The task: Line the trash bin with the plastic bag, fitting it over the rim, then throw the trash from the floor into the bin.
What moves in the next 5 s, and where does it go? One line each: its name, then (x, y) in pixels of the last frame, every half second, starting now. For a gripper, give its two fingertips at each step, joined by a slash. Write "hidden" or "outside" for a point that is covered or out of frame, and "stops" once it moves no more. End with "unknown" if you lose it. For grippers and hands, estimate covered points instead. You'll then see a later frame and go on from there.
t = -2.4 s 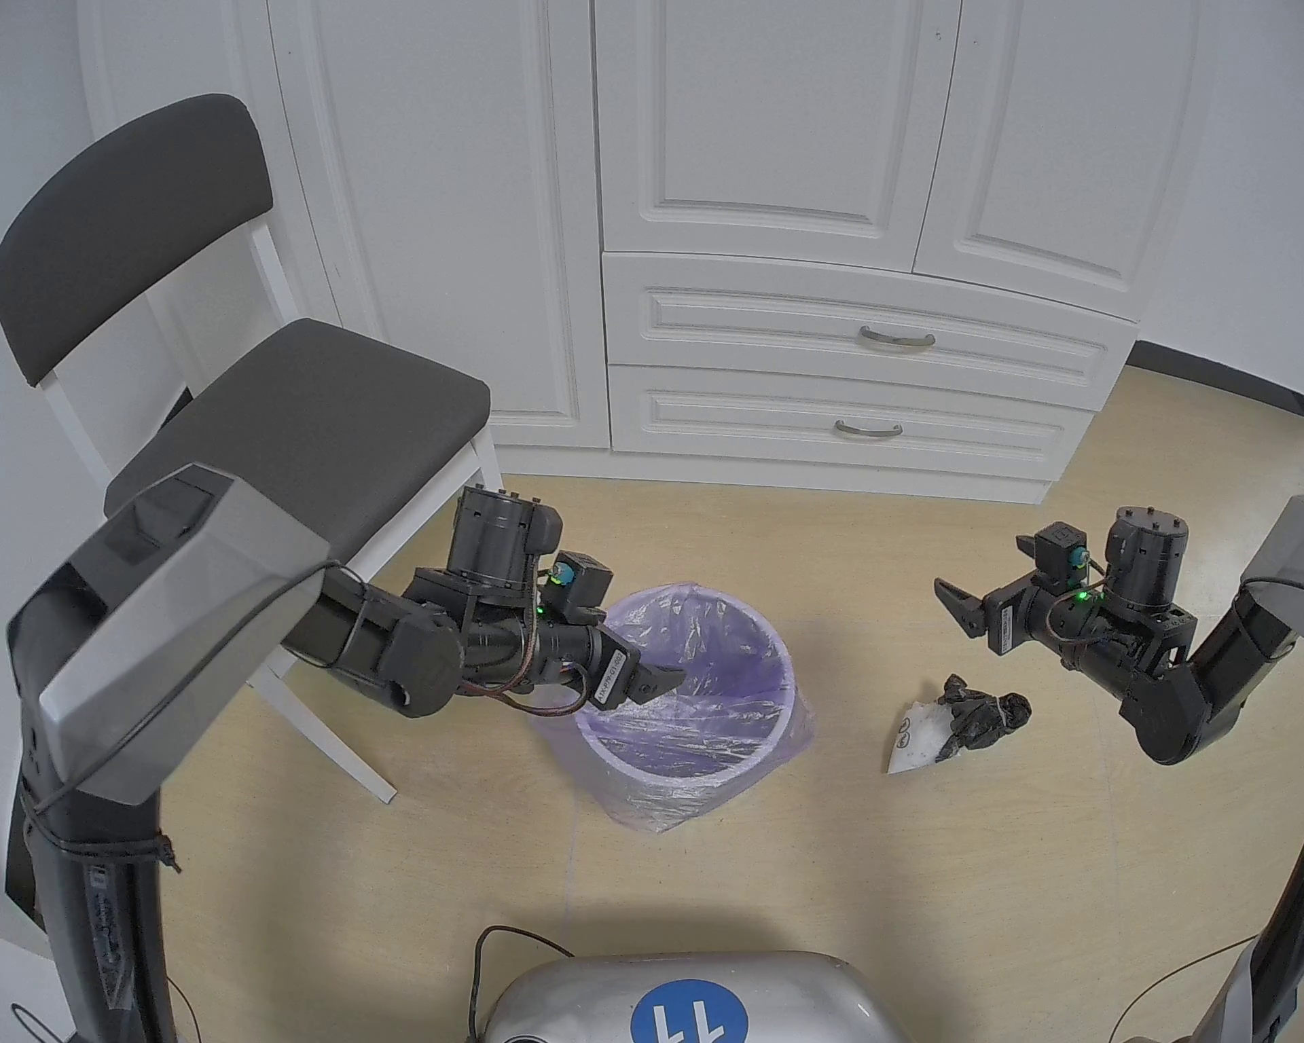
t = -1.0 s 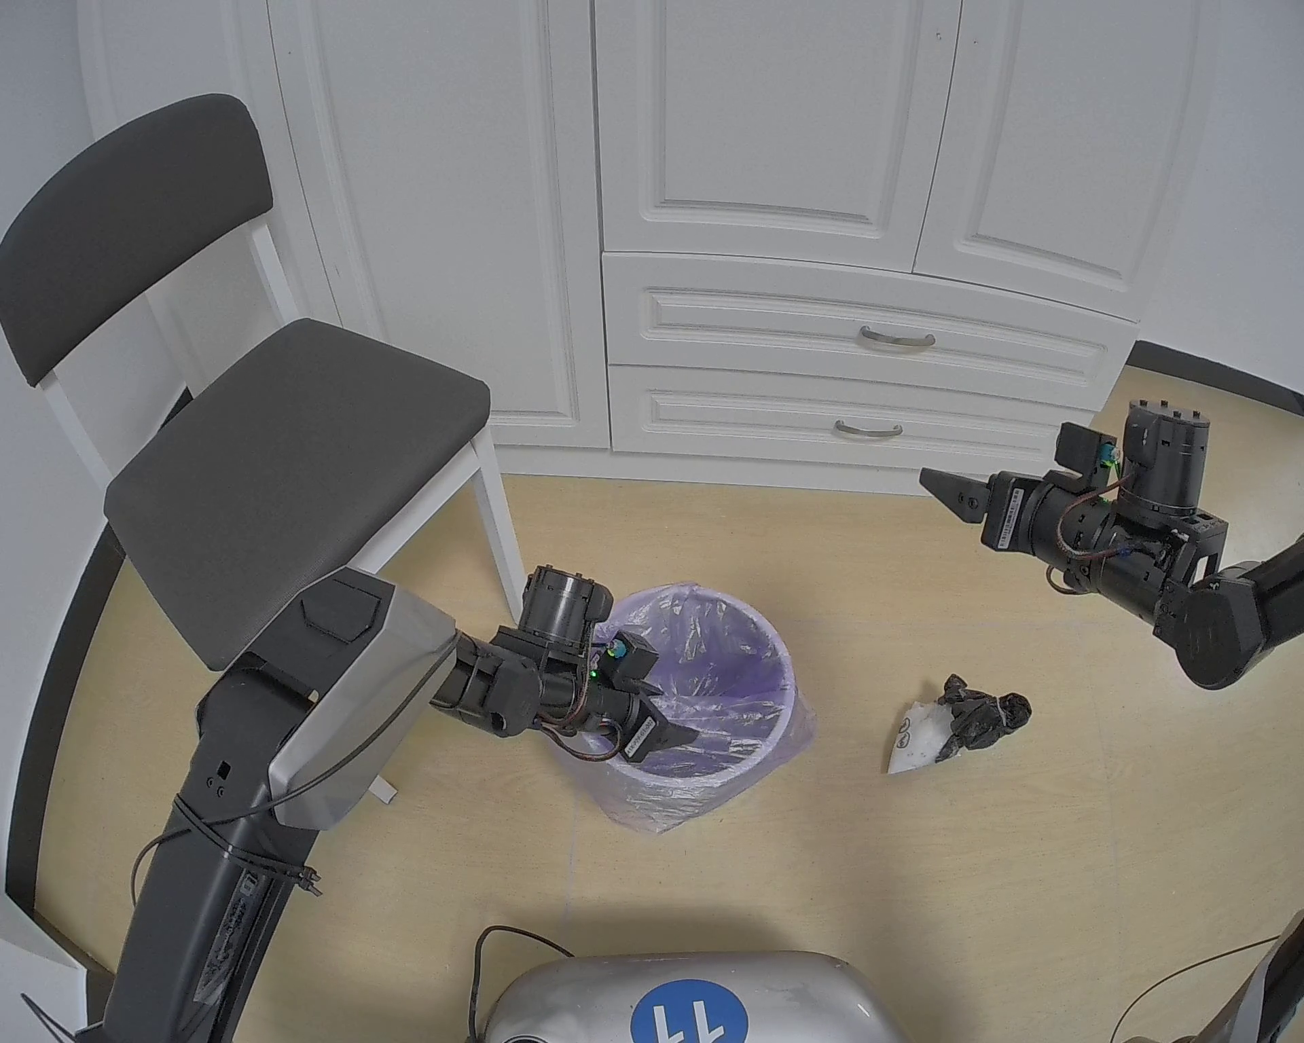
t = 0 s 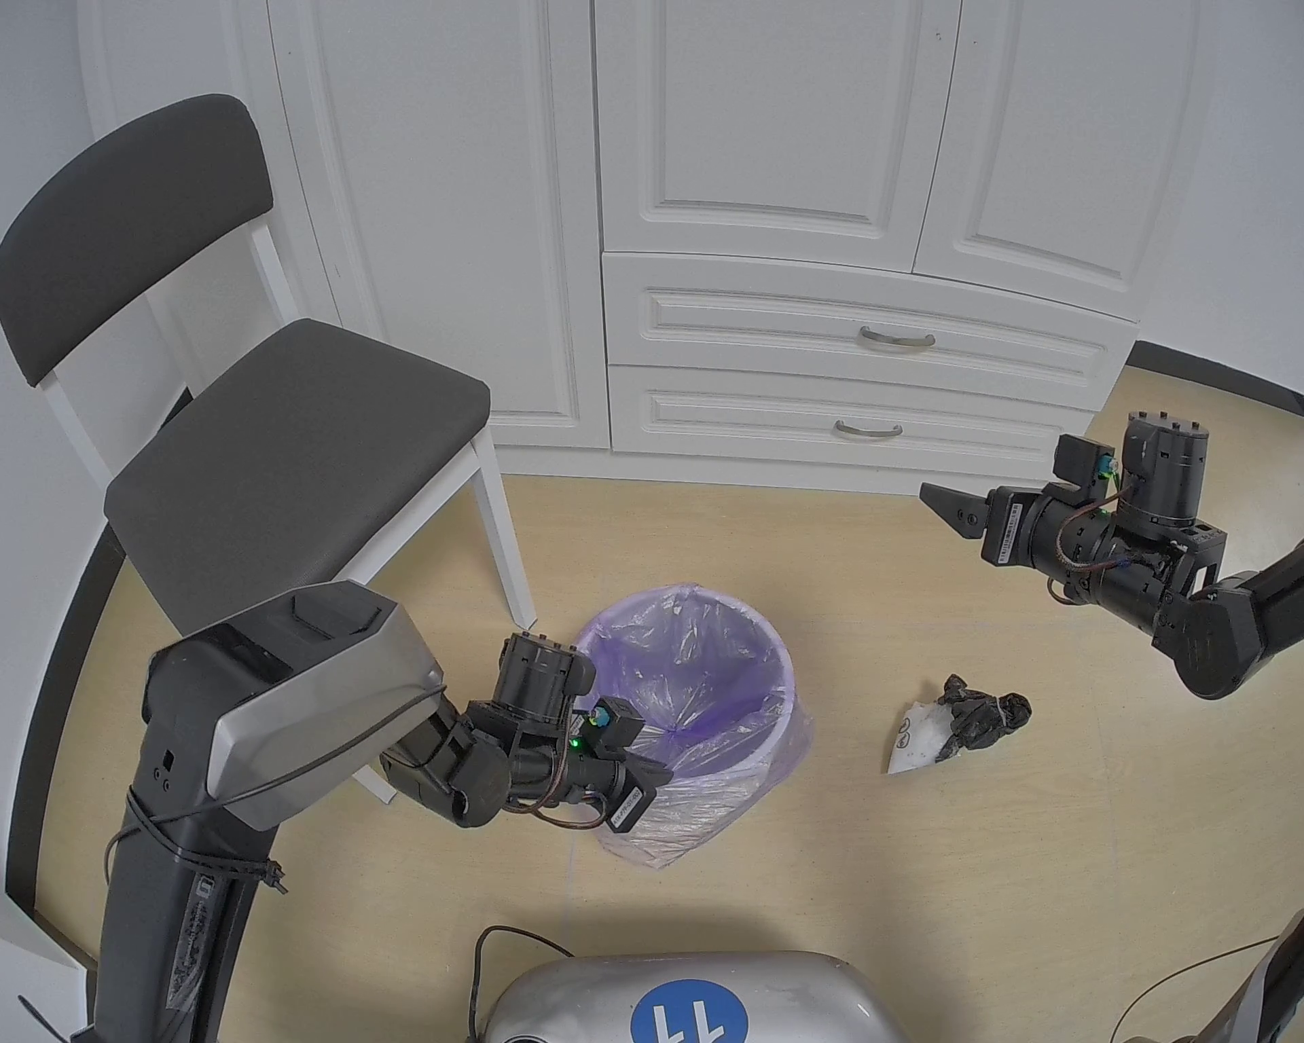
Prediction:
robot's left gripper: (665, 768)/(668, 772) (671, 786)/(674, 789) (665, 786)/(668, 790) (671, 807)/(673, 811) (666, 798)/(669, 801) (662, 810)/(665, 814) (686, 822)/(689, 828) (654, 800)/(707, 879) (530, 688)/(614, 764) (370, 583)/(457, 646) (350, 560)/(437, 619)
robot's right gripper: (927, 491)/(1007, 495) (921, 502)/(1000, 502) (919, 508)/(999, 507) (916, 524)/(996, 518) (917, 532)/(997, 523) (913, 539)/(994, 529) (907, 560)/(988, 542) (882, 604)/(965, 573) (791, 689)/(889, 645) (733, 802)/(828, 755) (700, 776)/(793, 735)

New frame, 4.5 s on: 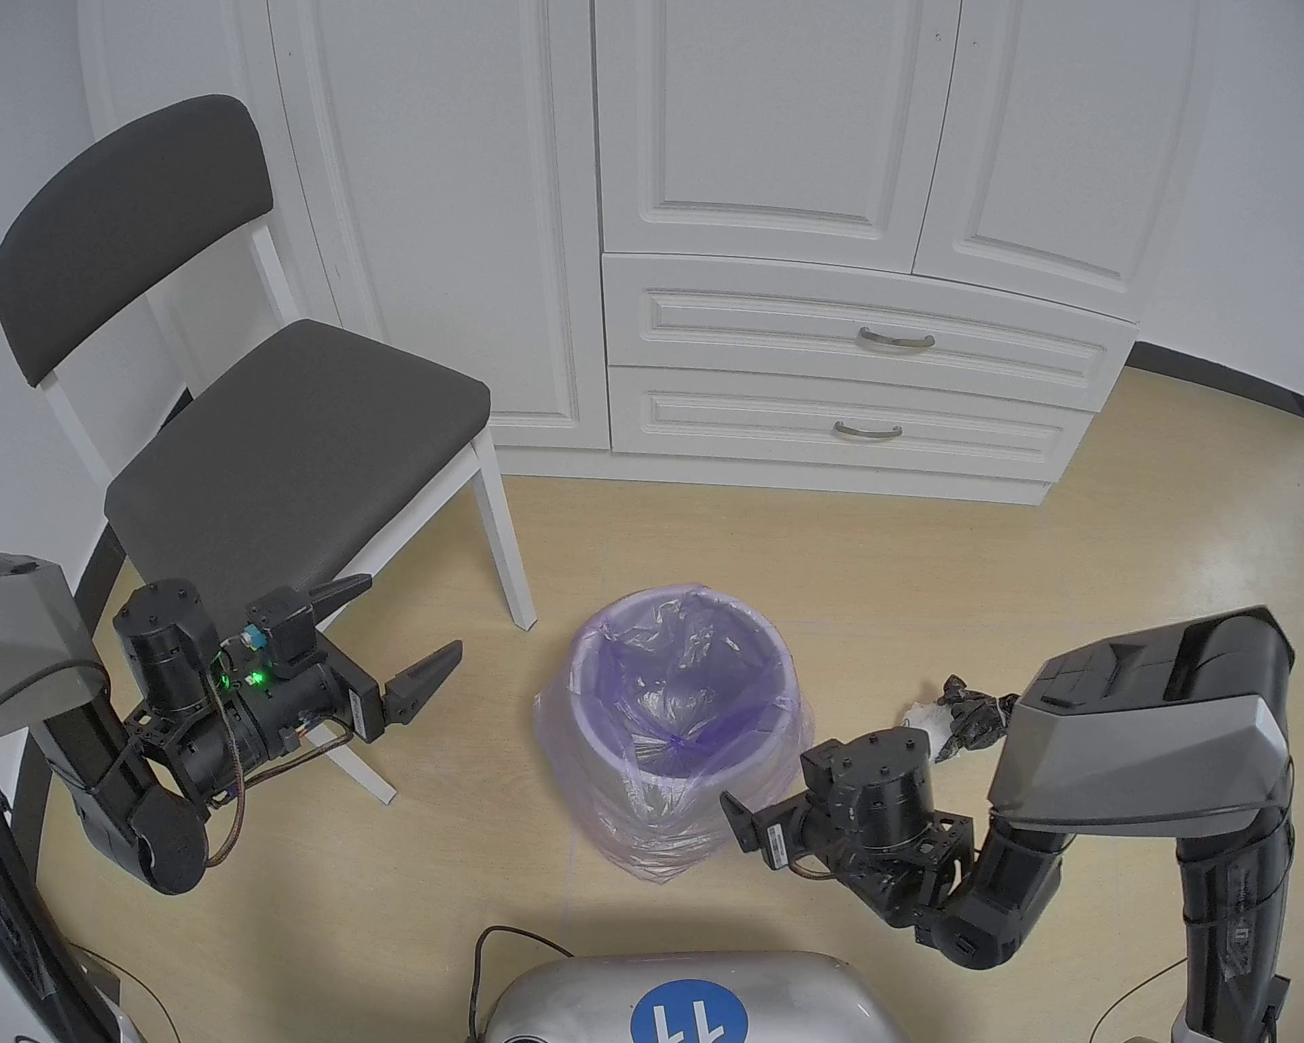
translucent purple plastic bag: (672, 725) (672, 725) (672, 725) (672, 725) (672, 725) (672, 725) (671, 724) (669, 717) (666, 707) (663, 697) (669, 694)
round trash bin: (681, 699) (681, 699) (681, 699) (681, 699) (681, 699) (681, 699) (681, 699) (677, 694) (671, 686) stops
robot's left gripper: (367, 581)/(454, 644) (347, 559)/(435, 618) (304, 534)/(382, 590) (302, 533)/(379, 589) (303, 533)/(380, 588) (307, 532)/(384, 589) stops
robot's right gripper: (730, 795)/(826, 751) (698, 778)/(791, 735) (729, 799)/(811, 741) (708, 752)/(795, 700) (704, 718)/(780, 662) (748, 740)/(817, 675) (761, 779)/(827, 707) (755, 786)/(821, 718) (779, 754)/(846, 694) (782, 675)/(855, 627) (804, 655)/(876, 616)

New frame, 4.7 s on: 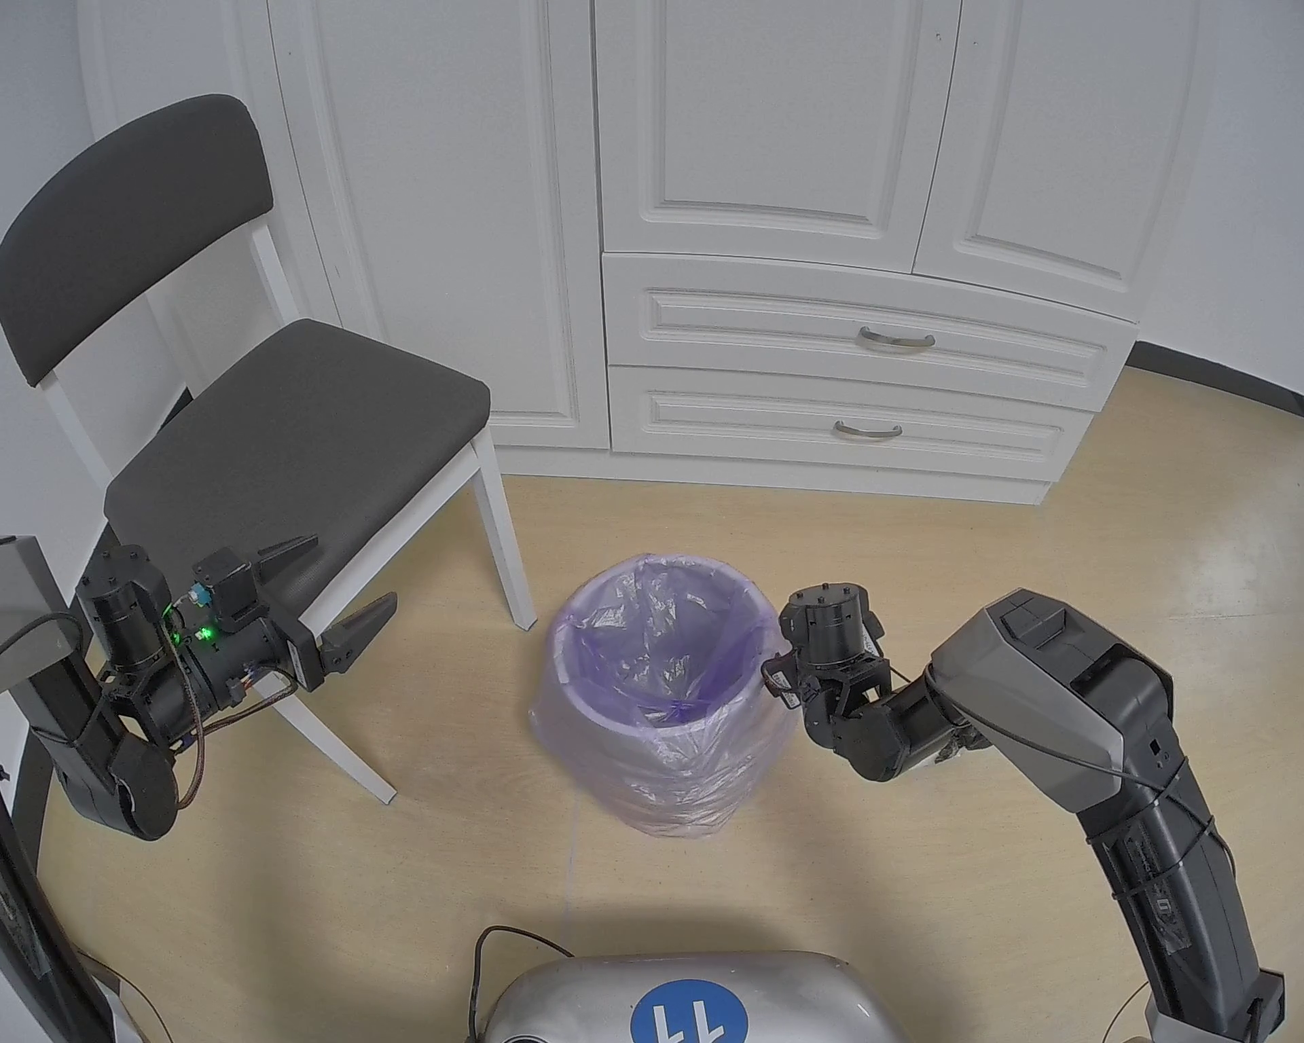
translucent purple plastic bag: (662, 693) (674, 695) (686, 698) (689, 699) (688, 697) (686, 693) stops
robot's left gripper: (311, 539)/(388, 595) (313, 541)/(389, 597) (315, 544)/(391, 600) (316, 545)/(392, 601) (316, 546)/(392, 601) (320, 551)/(395, 606) (319, 551)/(395, 605) (324, 556)/(399, 613) (341, 571)/(415, 630) (372, 610)/(447, 677) (360, 649)/(441, 735)
robot's right gripper: (783, 655)/(856, 612) (816, 659)/(889, 621) (842, 716)/(914, 673) (765, 773)/(840, 716) (752, 765)/(826, 711) (788, 745)/(857, 697) (785, 693)/(853, 653) (783, 730)/(850, 698) (788, 731)/(856, 701) (800, 742)/(876, 711) (868, 720)/(953, 687)

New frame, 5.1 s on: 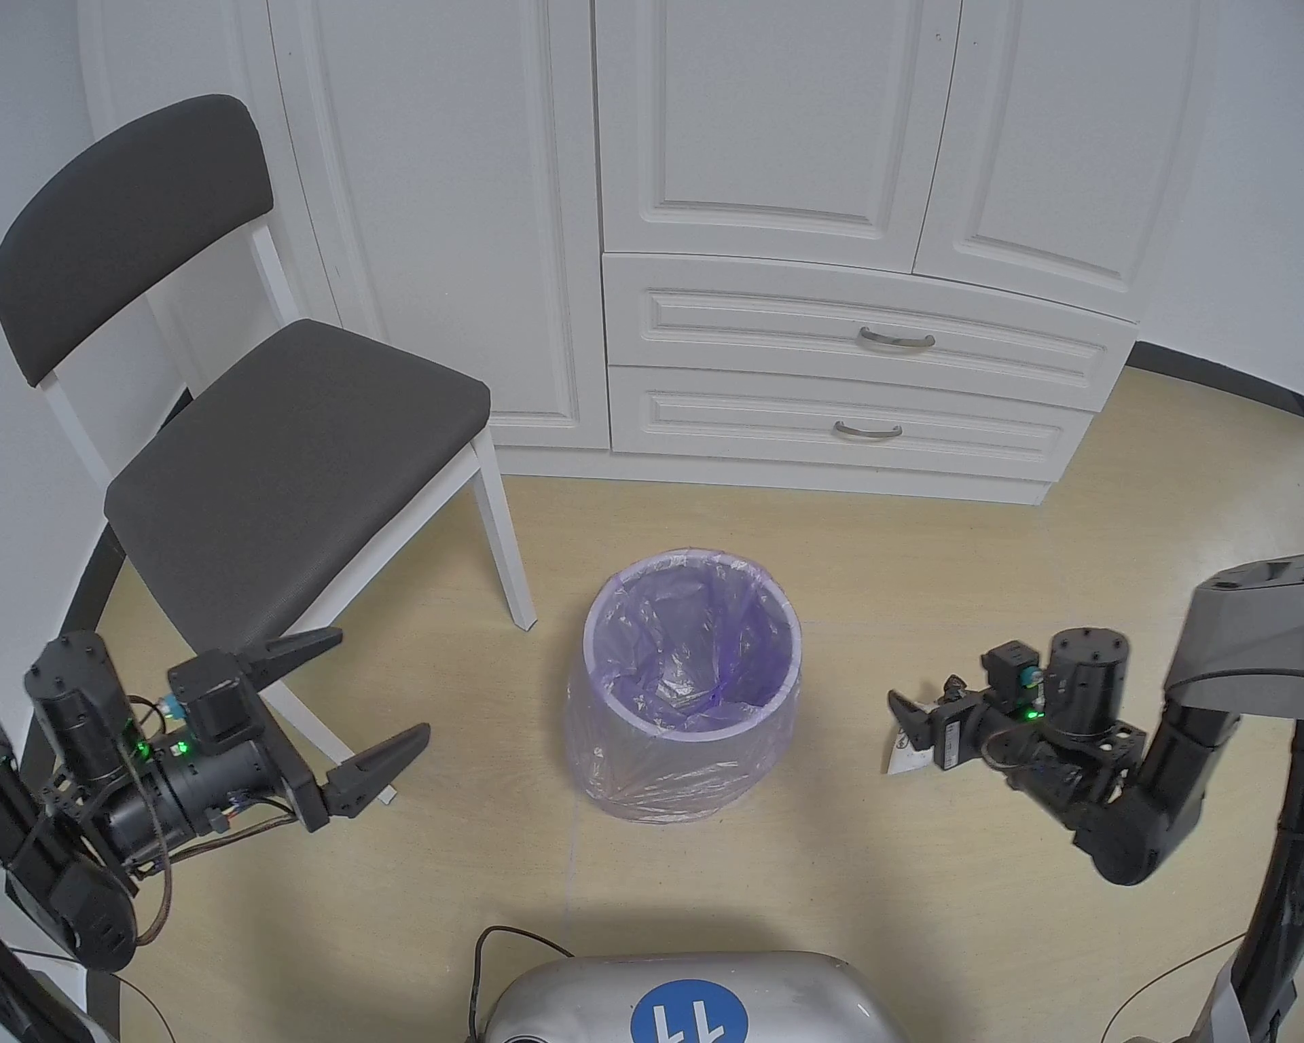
translucent purple plastic bag: (683, 684) (683, 684) (683, 684) (685, 693) (686, 711) (687, 729) stops
round trash bin: (685, 674) (685, 674) (685, 674) (687, 682) (688, 701) (689, 719) stops
crumpled black and white wrapper: (956, 725) (956, 725) (956, 725) (958, 733) (961, 749) (964, 764) stops
robot's left gripper: (335, 634)/(420, 725) (128, 487)/(224, 514) (72, 451)/(161, 460) (72, 463)/(161, 477) (72, 466)/(160, 481) (74, 468)/(163, 483) (76, 469)/(165, 484) (81, 472)/(170, 488) (83, 478)/(173, 494) (91, 485)/(181, 504) (94, 488)/(184, 507)
robot's right gripper: (897, 695)/(984, 660) (1076, 537)/(1171, 498) (1134, 451)/(1231, 445) (1119, 470)/(1217, 463) (1077, 567)/(1167, 555) (999, 711)/(1067, 718) (982, 711)/(1041, 737) (980, 686)/(1033, 722) (983, 717)/(1038, 751) (970, 748)/(1029, 770) (1000, 755)/(1004, 756)

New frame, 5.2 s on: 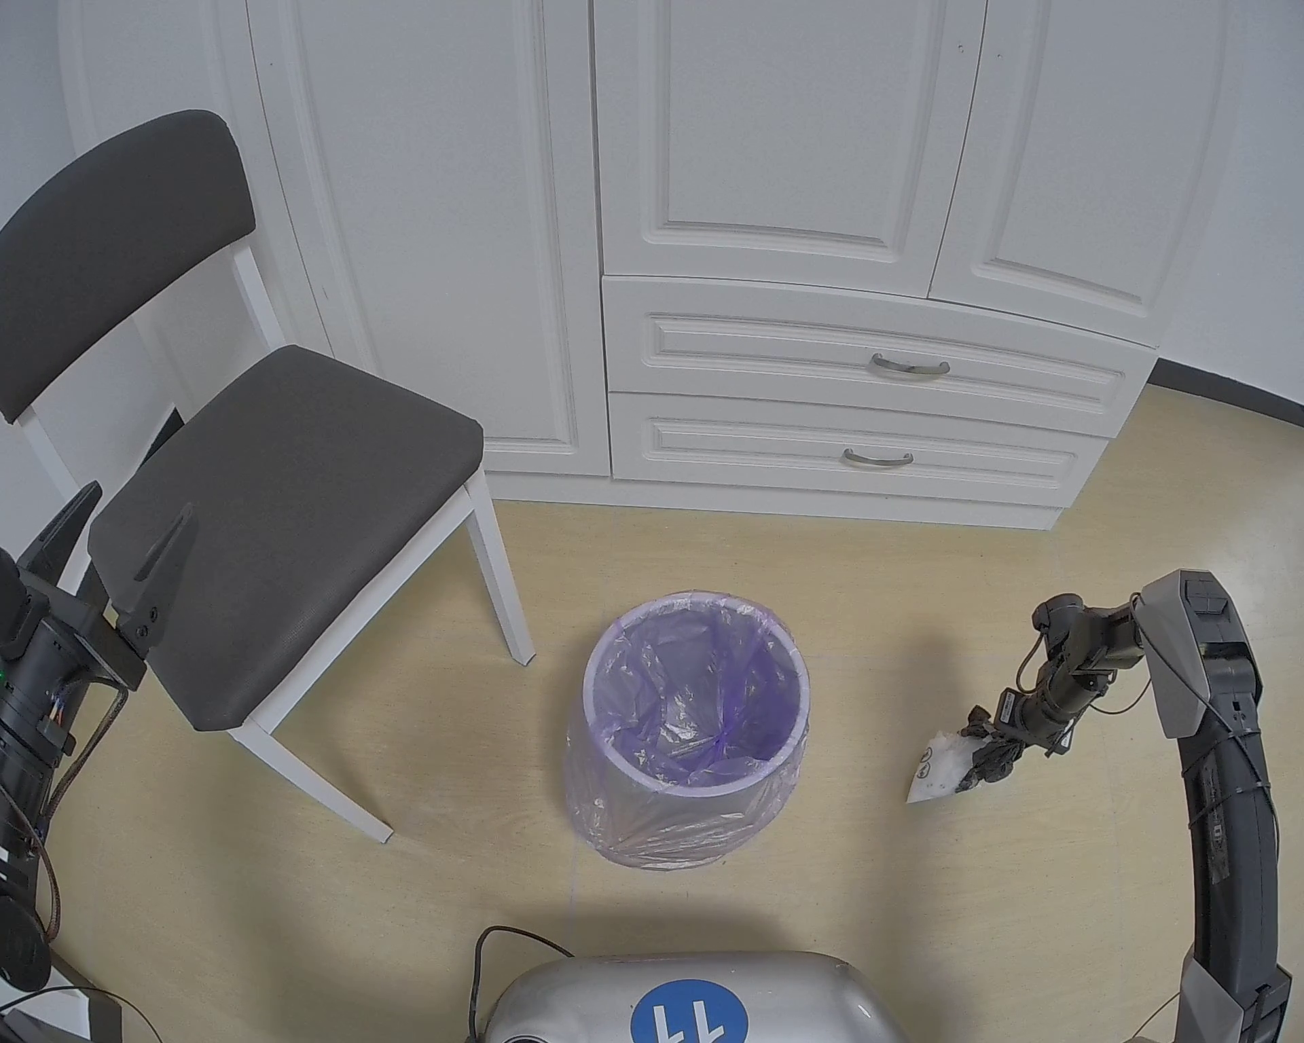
crumpled black and white wrapper: (974, 754) (982, 705) (967, 588) (885, 504) (833, 502) (803, 500) (774, 554) (745, 608) (721, 654) (717, 664) (714, 674)
robot's left gripper: (94, 491)/(185, 511) (98, 495)/(189, 515) (96, 490)/(187, 510) (88, 479)/(189, 523) (81, 475)/(185, 527) (76, 469)/(179, 519) (73, 467)/(176, 516) (72, 467)/(175, 516) (73, 471)/(177, 521) (96, 495)/(205, 564) (108, 509)/(220, 592)
robot's right gripper: (1008, 749)/(1011, 750) (1014, 704)/(1017, 706) (1024, 582)/(1028, 585) (965, 499)/(971, 501) (902, 489)/(910, 490) (849, 502)/(857, 501) (803, 632)/(809, 631) (777, 688)/(784, 688) (763, 622)/(770, 622) (780, 659)/(787, 658) (751, 640)/(757, 640)

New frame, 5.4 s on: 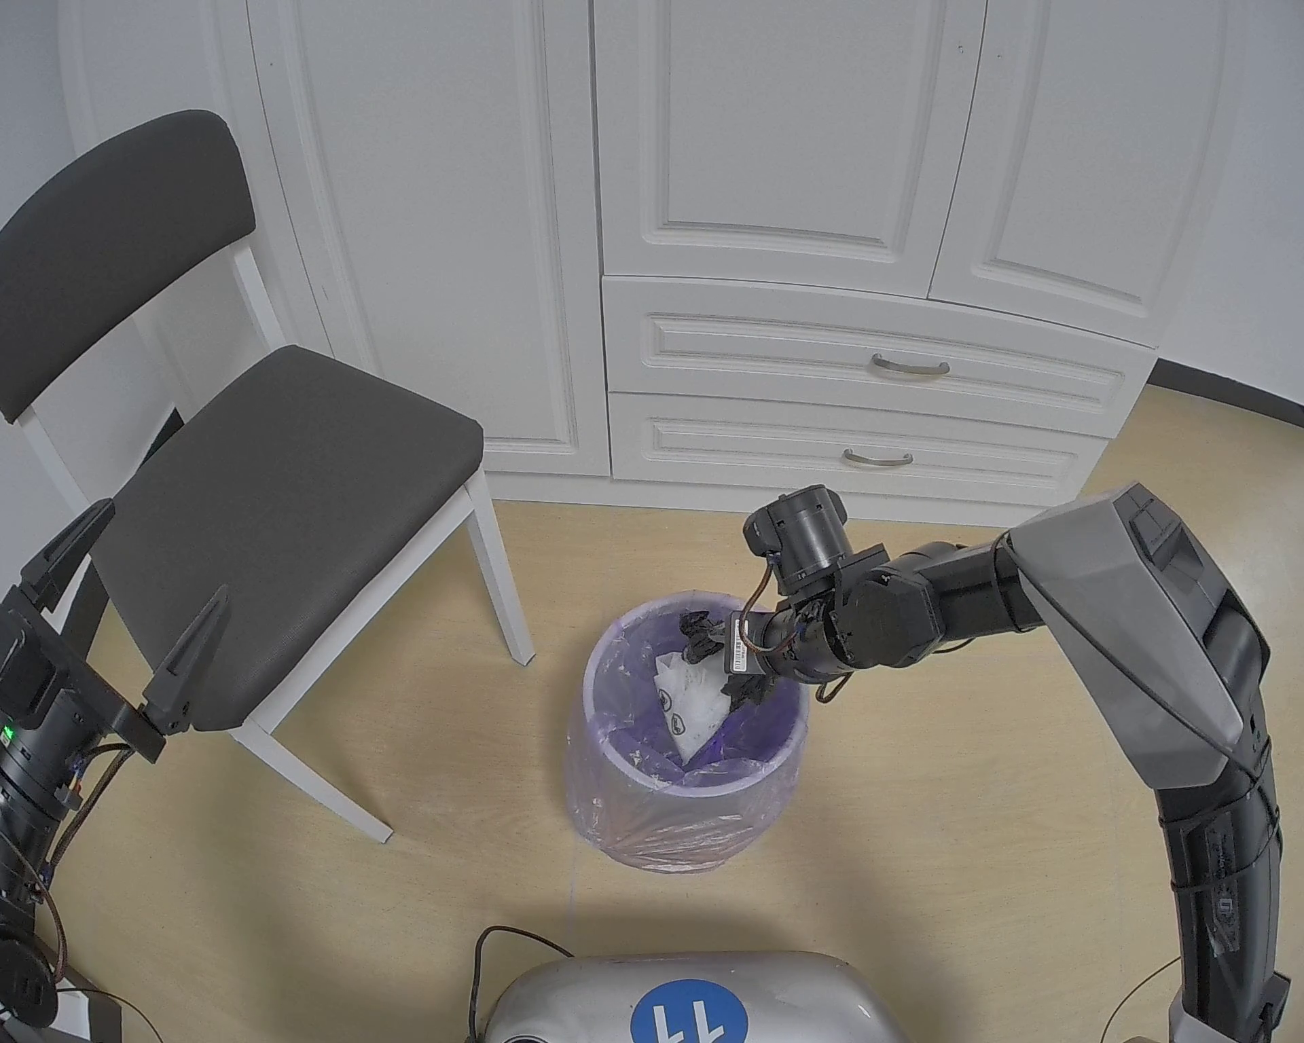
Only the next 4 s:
crumpled black and white wrapper: (711, 682) (692, 691) (670, 686) (666, 682) (711, 689) (697, 709) (701, 707) stops
robot's right gripper: (756, 653)/(762, 653) (729, 671)/(735, 671) (694, 666)/(699, 667) (697, 667)/(703, 669) (745, 672)/(750, 673) (723, 703)/(729, 704) (695, 710)/(748, 715) (674, 677)/(767, 687) (762, 602)/(869, 614)

